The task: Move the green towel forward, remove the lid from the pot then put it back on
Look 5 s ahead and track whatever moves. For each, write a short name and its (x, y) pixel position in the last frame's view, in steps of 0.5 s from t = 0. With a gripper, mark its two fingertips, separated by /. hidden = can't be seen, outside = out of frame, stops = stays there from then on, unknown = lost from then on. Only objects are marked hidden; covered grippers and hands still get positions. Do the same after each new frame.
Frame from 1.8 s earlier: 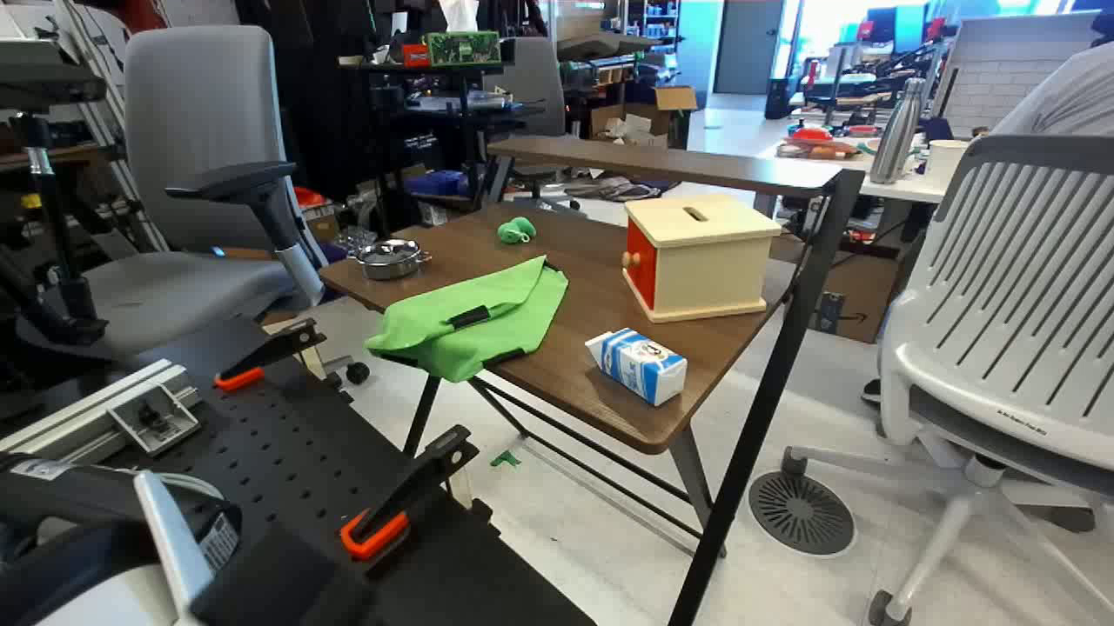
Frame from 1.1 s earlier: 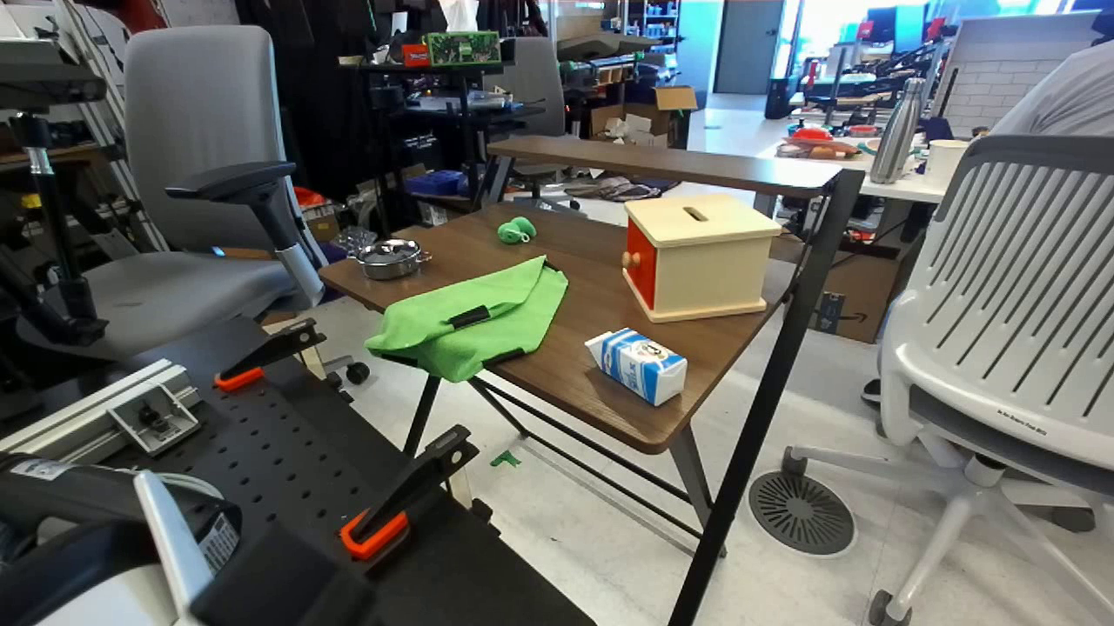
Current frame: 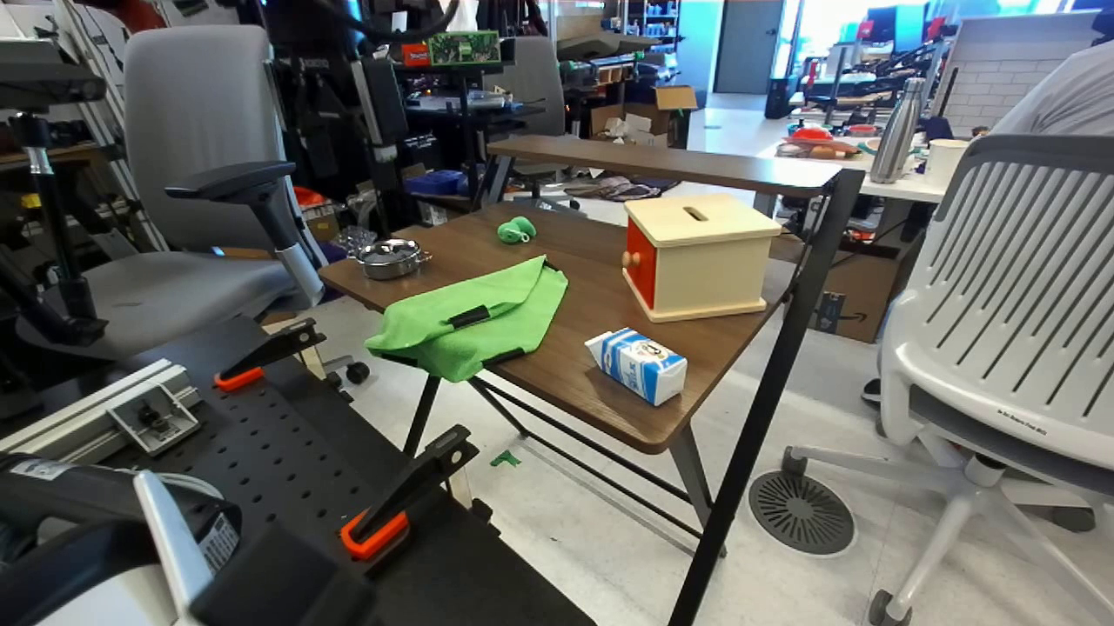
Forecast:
green towel: (473, 318) (473, 318) (473, 318) (473, 318) (478, 315) (488, 309) (505, 297) (519, 284) (532, 271) (540, 262) (544, 257)
gripper: (385, 187)/(331, 176) (425, 246)/(374, 230) (455, 288)/(409, 270) (482, 313)/(436, 294) (502, 324)/(458, 305) (523, 324)/(481, 304) (541, 317)/(502, 299) (557, 304)/(520, 286) (570, 291)/(535, 275) (576, 282)/(541, 268) (577, 268)/(542, 254)

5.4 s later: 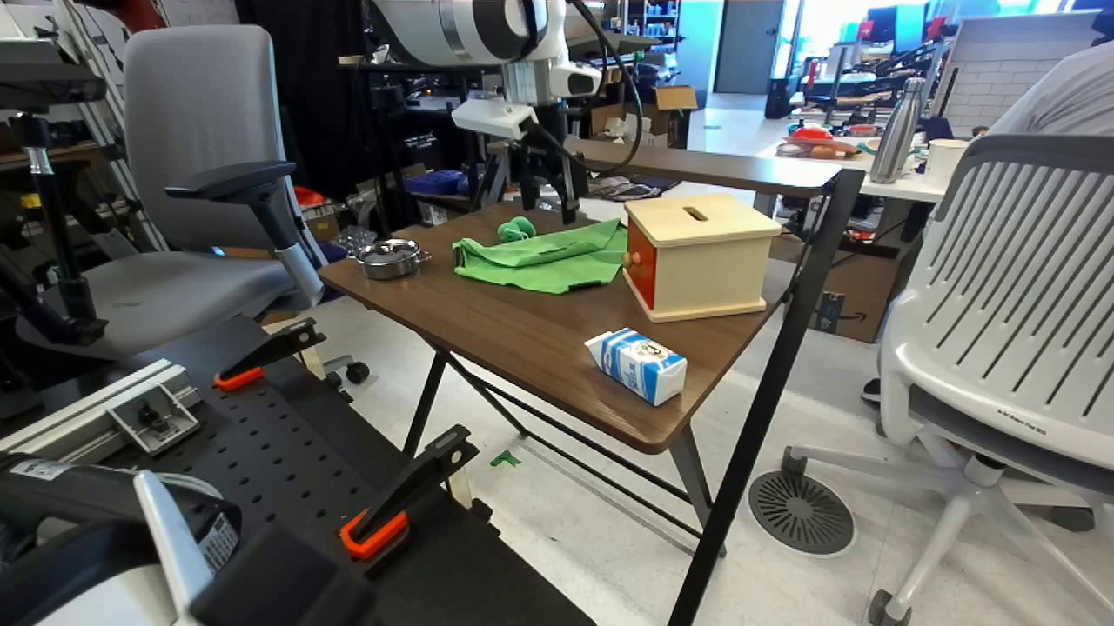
silver pot lid: (388, 250) (388, 250) (388, 250) (388, 250) (388, 250) (387, 250) (390, 248) (397, 242) (406, 214) (441, 254) (468, 295)
gripper: (570, 224)/(533, 212) (510, 192)/(466, 182) (424, 210)/(376, 206) (400, 219)/(351, 217) (401, 241)/(354, 237) (403, 250)/(371, 248) (398, 246)/(387, 245) (405, 239)/(395, 238) (415, 211)/(405, 210) (463, 256)/(452, 255) (474, 297)/(462, 295)

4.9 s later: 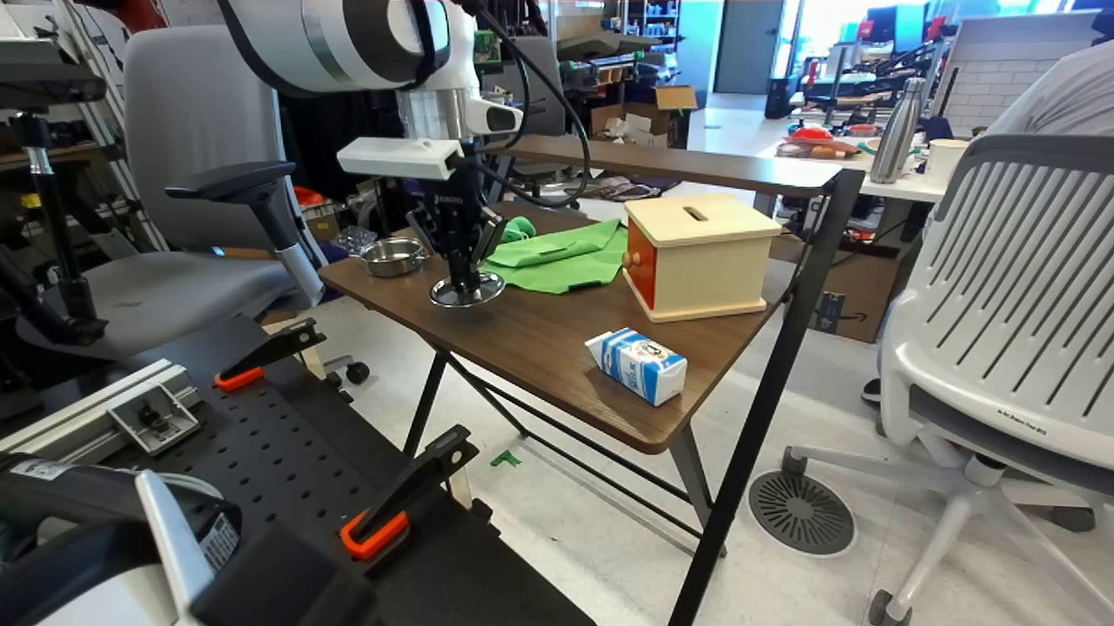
silver pot lid: (467, 289) (472, 311) (475, 306) (475, 306) (475, 306) (475, 306) (475, 306) (476, 305) (478, 302) (477, 279) (446, 237)
gripper: (474, 287)/(462, 285) (478, 309)/(467, 307) (493, 305)/(467, 299) (510, 264)/(459, 255) (480, 266)/(426, 253) (481, 285)/(426, 271) (487, 301)/(434, 288) (488, 309)/(450, 300) (481, 302)/(470, 300) (485, 288)/(473, 286) (457, 231)/(445, 230)

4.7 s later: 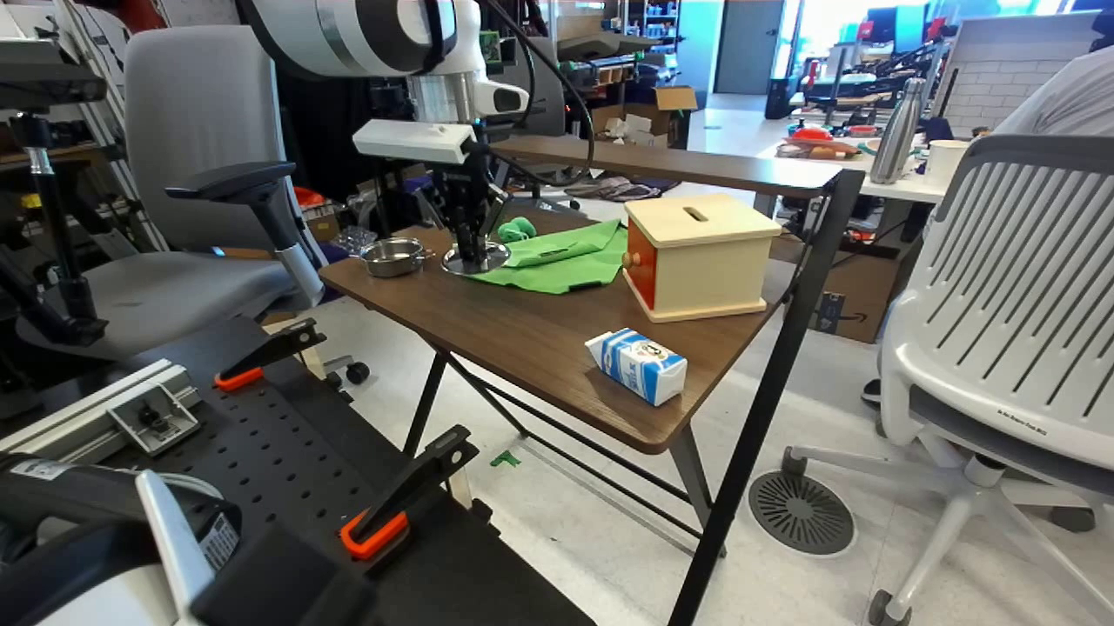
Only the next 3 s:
silver pot lid: (475, 257) (421, 220) (384, 220) (381, 239) (391, 247) stops
gripper: (481, 259)/(469, 257) (429, 219)/(417, 218) (385, 214)/(374, 214) (386, 236)/(374, 237) (396, 247)/(384, 247) (402, 244)/(389, 244) (423, 238)/(382, 241)

